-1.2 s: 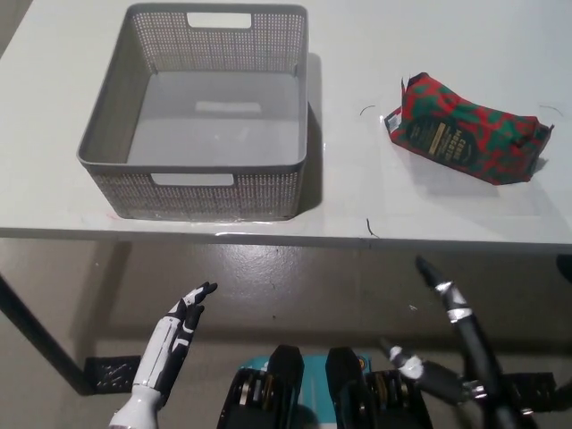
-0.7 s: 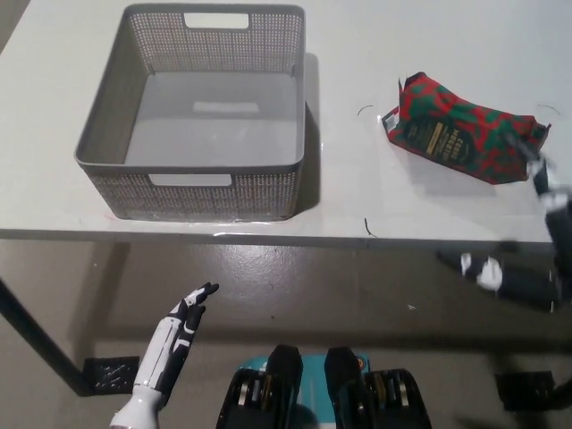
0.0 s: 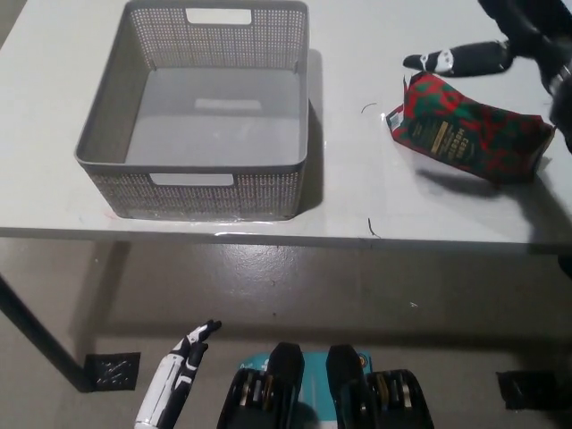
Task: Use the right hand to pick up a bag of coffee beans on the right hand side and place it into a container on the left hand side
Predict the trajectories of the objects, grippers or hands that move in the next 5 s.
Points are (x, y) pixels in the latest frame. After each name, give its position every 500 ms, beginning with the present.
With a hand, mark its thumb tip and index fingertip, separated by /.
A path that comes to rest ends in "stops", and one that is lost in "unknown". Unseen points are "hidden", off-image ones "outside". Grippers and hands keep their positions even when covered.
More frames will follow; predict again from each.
red and green coffee bag: (467, 131) (467, 131) (467, 131) (467, 131) (467, 131) (467, 131) (466, 130) (469, 122) (477, 65) (424, 18) (279, 11)
left hand: (206, 345)/(221, 324) (212, 343)/(226, 322) (215, 340)/(227, 318) (217, 337)/(229, 315) (218, 331)/(231, 310) (218, 322)/(232, 301) (221, 306)/(233, 286) (220, 308)/(233, 288) (219, 303)/(232, 283) stops
right hand: (404, 62)/(451, 0) (432, 50)/(472, 0) (447, 67)/(477, 7) (459, 100)/(483, 42) (461, 139)/(486, 82) (460, 171)/(486, 115) (465, 167)/(483, 114) (466, 151)/(479, 96) (473, 93)/(498, 37) outside (202, 5)/(228, 0)

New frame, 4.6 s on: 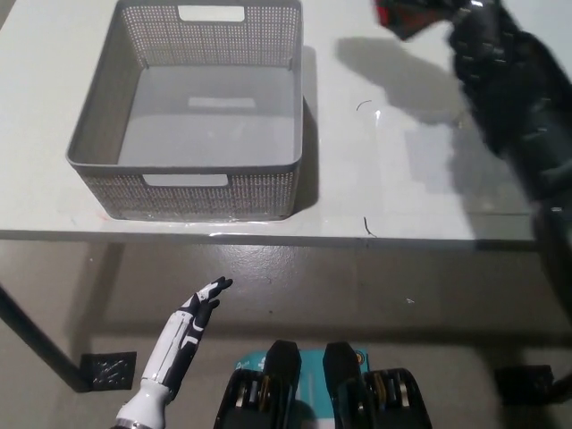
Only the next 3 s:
red and green coffee bag: (404, 7) (234, 13) (208, 69) (228, 119) stops
right hand: outside (202, 5)/(228, 0) (184, 4)/(210, 0) outside (334, 0)/(393, 0) (454, 173)/(509, 105) (447, 323)/(487, 261)

